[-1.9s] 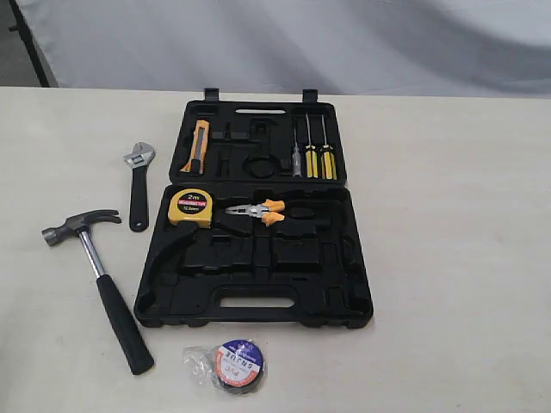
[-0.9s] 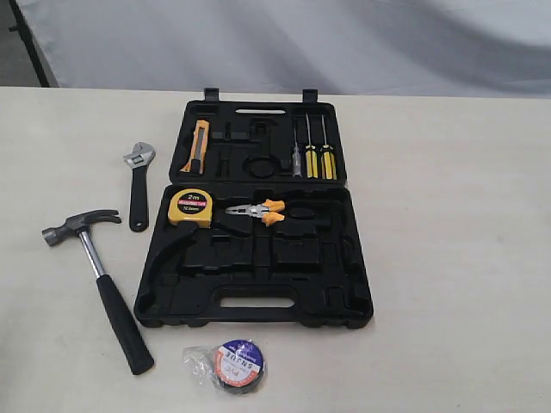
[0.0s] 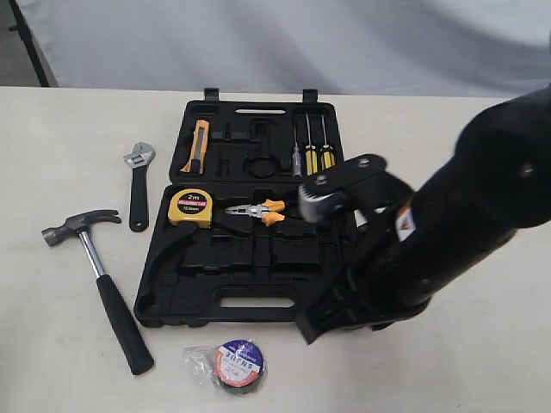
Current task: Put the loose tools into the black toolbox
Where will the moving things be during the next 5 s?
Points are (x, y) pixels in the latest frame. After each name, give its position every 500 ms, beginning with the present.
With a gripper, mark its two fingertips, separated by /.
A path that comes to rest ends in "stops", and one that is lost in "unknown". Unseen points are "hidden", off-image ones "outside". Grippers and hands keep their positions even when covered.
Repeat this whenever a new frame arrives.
roll of PVC tape: (234, 366) (234, 366) (235, 366) (233, 357) (216, 269) (244, 190) (258, 160) stops
robot's right gripper: (349, 315)/(349, 315) (207, 374)/(248, 340) (201, 389)/(270, 341) (225, 388)/(269, 359) (197, 286)/(244, 258) (243, 159)/(279, 153) (249, 174)/(283, 165) (246, 172)/(279, 164) (239, 173)/(284, 162) (259, 139)/(261, 138) (257, 159)/(266, 157)

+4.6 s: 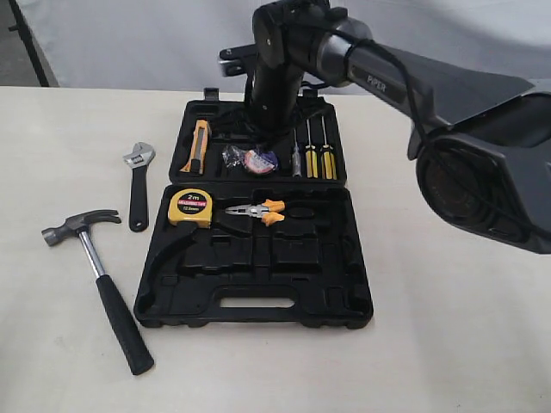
claw hammer: (105, 283) (105, 283) (105, 283) (105, 283) (111, 287) (90, 226) (170, 182) (247, 216) (256, 241) (262, 262) (262, 266)
black toolbox: (256, 217) (256, 217) (256, 217) (256, 217) (263, 211) stops
robot's right gripper: (260, 150)/(263, 149) (255, 149)/(264, 147) (135, 200)/(146, 195) (51, 265)/(92, 240) (85, 269)/(98, 261) (57, 236)/(73, 230) (136, 192)/(147, 183) (208, 245)/(212, 234) (221, 255)/(223, 243) (220, 223)/(221, 222) (226, 269)/(226, 268)

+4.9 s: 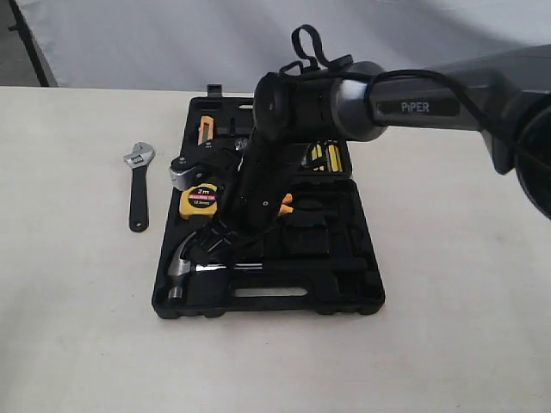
roll of PVC tape: hidden (267, 156) hidden hidden hidden hidden (249, 169) hidden hidden (249, 169) (249, 169)
claw hammer: (262, 266) (262, 266) (262, 266) (262, 266) (249, 271) (236, 284) stops
adjustable wrench: (139, 184) (139, 184) (139, 184) (139, 184) (139, 184) (139, 184) (139, 184) (136, 189) (125, 203) (92, 230) (73, 245)
black toolbox: (267, 210) (267, 210) (267, 210) (267, 210) (256, 213) (244, 223) stops
robot's right gripper: (227, 266)/(227, 266) (215, 222)/(215, 222) (187, 190)/(188, 190) (274, 231)/(274, 231) (263, 262)/(264, 261) (247, 282)/(247, 282) (138, 176)/(138, 176) (131, 209)/(131, 209) (119, 231)/(119, 231) (78, 273)/(78, 273) (61, 233)/(61, 233)

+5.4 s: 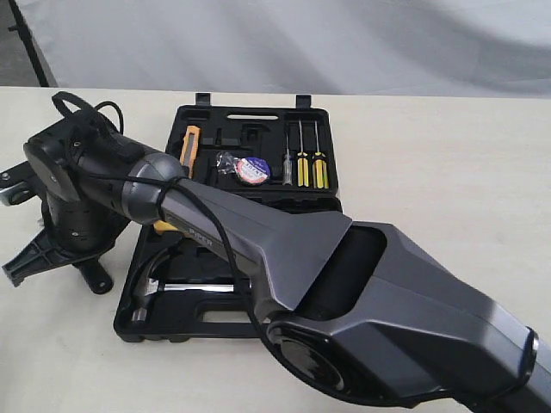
adjustable wrench: (75, 246) (73, 250) (74, 259) (74, 259) (73, 260) (73, 260) (54, 238) (88, 238) (152, 251) (155, 242) (153, 242)
robot's right gripper: (86, 264)/(86, 264) (79, 273)/(79, 273) (84, 282)/(84, 282) (42, 235)/(43, 235) (38, 260)/(78, 236) (60, 263)/(77, 250) (46, 251)/(67, 242) (60, 226)/(81, 216) (187, 203)/(187, 203) (124, 196)/(137, 187) (126, 246)/(149, 215)

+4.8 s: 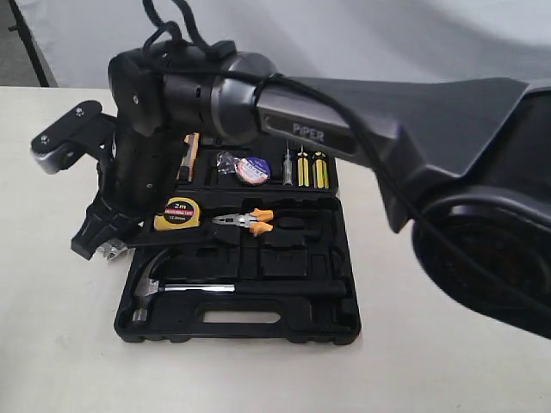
adjustable wrench: (155, 242) (150, 242) (148, 187) (254, 230) (257, 249) (255, 253) stops
robot's right gripper: (114, 243)/(142, 214) (149, 258)/(167, 226) (151, 205)/(162, 186) (250, 244)/(256, 227) (255, 259)/(258, 240) (252, 267)/(259, 234) (254, 258)/(255, 258) (290, 255)/(290, 255) (315, 261)/(315, 260) (313, 269)/(313, 269) (317, 286)/(318, 286)

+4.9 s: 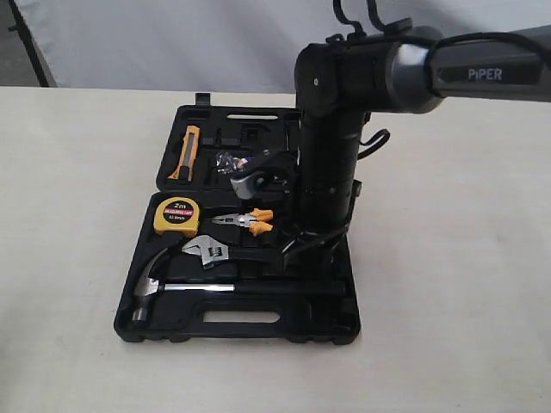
robot's right gripper: (312, 274)/(312, 274) (338, 285)/(338, 285) (336, 280)/(337, 279) (314, 252)/(314, 252) (293, 248)/(294, 247) (258, 242)/(259, 242) (248, 203)/(248, 203) (378, 262)/(378, 262) (366, 276)/(366, 276) (377, 283)/(378, 283) (367, 289)/(368, 289)

